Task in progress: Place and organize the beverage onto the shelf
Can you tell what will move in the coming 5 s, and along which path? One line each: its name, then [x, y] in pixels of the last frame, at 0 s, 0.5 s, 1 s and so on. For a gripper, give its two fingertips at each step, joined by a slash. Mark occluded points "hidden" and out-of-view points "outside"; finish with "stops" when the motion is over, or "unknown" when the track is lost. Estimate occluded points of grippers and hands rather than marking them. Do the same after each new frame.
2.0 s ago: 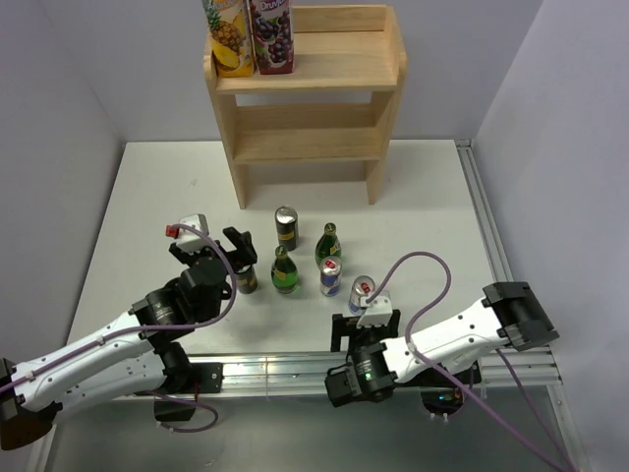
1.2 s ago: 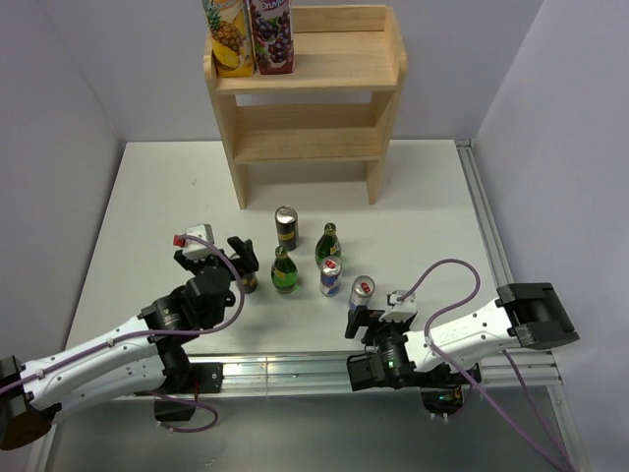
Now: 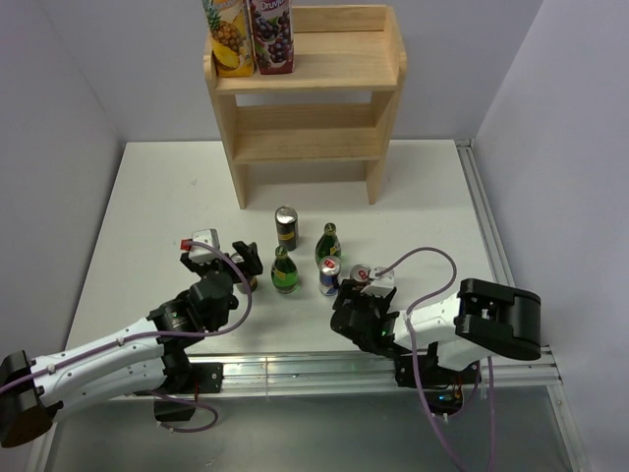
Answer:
silver and light blue Red Bull can: [359, 284] [360, 281] [367, 264] [367, 176] [355, 82] [359, 43] [381, 31] [376, 37] stops
robot's right gripper: [341, 285]/[370, 290] [342, 284]/[361, 287] [345, 268]/[365, 273] [342, 176]/[367, 177] [332, 87]/[360, 87] [348, 55]/[374, 56] [372, 39]/[398, 42] [362, 45]/[386, 48] [351, 44]/[387, 50] [354, 52]/[391, 59] [367, 79]/[405, 89]

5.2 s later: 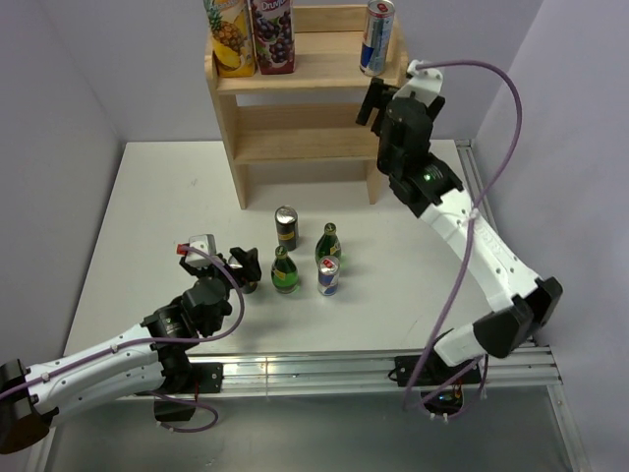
dark blue Red Bull can: [328, 276] [328, 276] [328, 276] [328, 276] [328, 276] [331, 275] [336, 275] [348, 218] [367, 113] [359, 83] [349, 56]
robot's right gripper: [372, 98]/[411, 109] [325, 249]/[357, 246] [329, 291]/[357, 289] [315, 297]/[344, 293] [308, 281]/[337, 278] [314, 272]/[341, 273] [320, 271]/[340, 272] [303, 265]/[325, 265] [336, 127]/[364, 129] [332, 73]/[359, 74] [328, 54]/[354, 55]

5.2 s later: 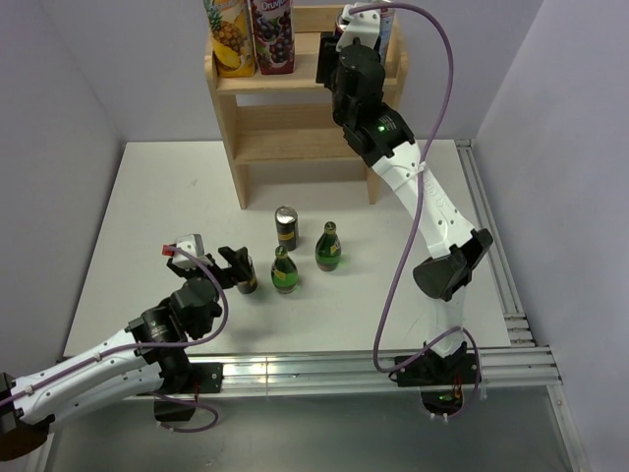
robot's right gripper: [328, 53]/[354, 54] [321, 57]/[346, 58] [317, 53]/[354, 56] [324, 57]/[349, 60] [326, 53]/[351, 57] [321, 57]/[357, 62] [329, 74]/[366, 80] [332, 117]/[368, 123] [331, 208]/[367, 210] [327, 280]/[357, 278] [316, 276]/[345, 274]

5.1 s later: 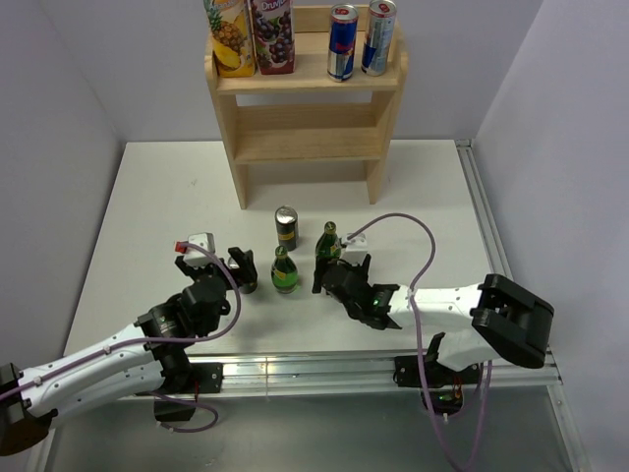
green glass bottle: [328, 249] [328, 247] [327, 246] [326, 244] [326, 242] [327, 243] [329, 248] [332, 242] [308, 196] [272, 160] [255, 143]
robot's right gripper: [315, 272]/[344, 271] [311, 263]/[341, 262] [314, 254]/[343, 255] [312, 243]/[340, 245] [314, 239]/[340, 242] [314, 240]/[340, 243] [321, 252]/[347, 252] [322, 247]/[350, 248] [294, 194]/[325, 194] [254, 161]/[285, 156] [242, 151]/[272, 146]

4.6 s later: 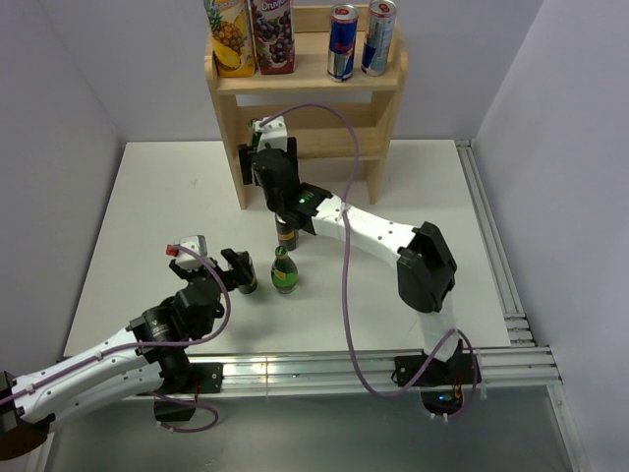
green glass bottle: [261, 152] [252, 139] [253, 134] [256, 128] stops
robot's right gripper: [249, 159]/[279, 154] [238, 146]/[268, 141] [241, 141]/[270, 138] [241, 135]/[269, 132] [241, 134]/[269, 132] [239, 133]/[272, 130] [238, 142]/[271, 137] [239, 135]/[272, 130] [240, 152]/[273, 145] [237, 156]/[271, 147] [254, 181]/[290, 173]

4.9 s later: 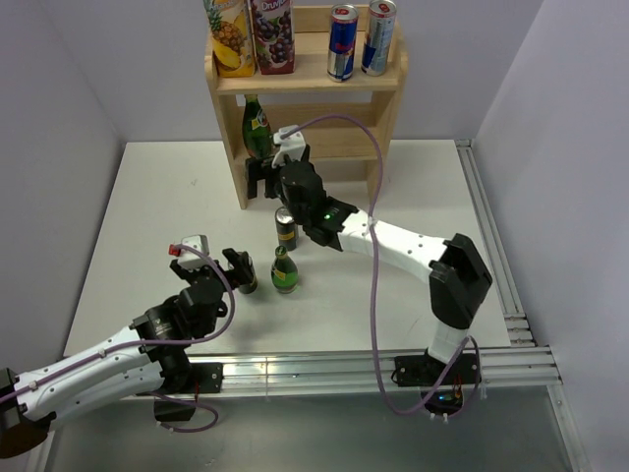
green glass bottle: [284, 272] [284, 272] [284, 272] [284, 272] [284, 272] [285, 268] [285, 265] [285, 263] [284, 261] [280, 257] [281, 267]
robot's left gripper: [211, 259]/[245, 252] [233, 240]/[267, 240] [274, 265]/[307, 276] [271, 274]/[306, 278] [269, 283]/[303, 286] [272, 272]/[303, 272] [272, 269]/[303, 267] [268, 268]/[299, 266] [268, 264]/[298, 262] [271, 258]/[295, 256] [269, 267]/[294, 266]
robot's right gripper: [245, 172]/[280, 163] [287, 211]/[324, 205] [326, 233]/[361, 233] [335, 241]/[369, 241] [337, 249]/[370, 249] [339, 253]/[372, 253] [332, 255]/[365, 255] [328, 256]/[361, 255] [324, 258]/[357, 257] stops

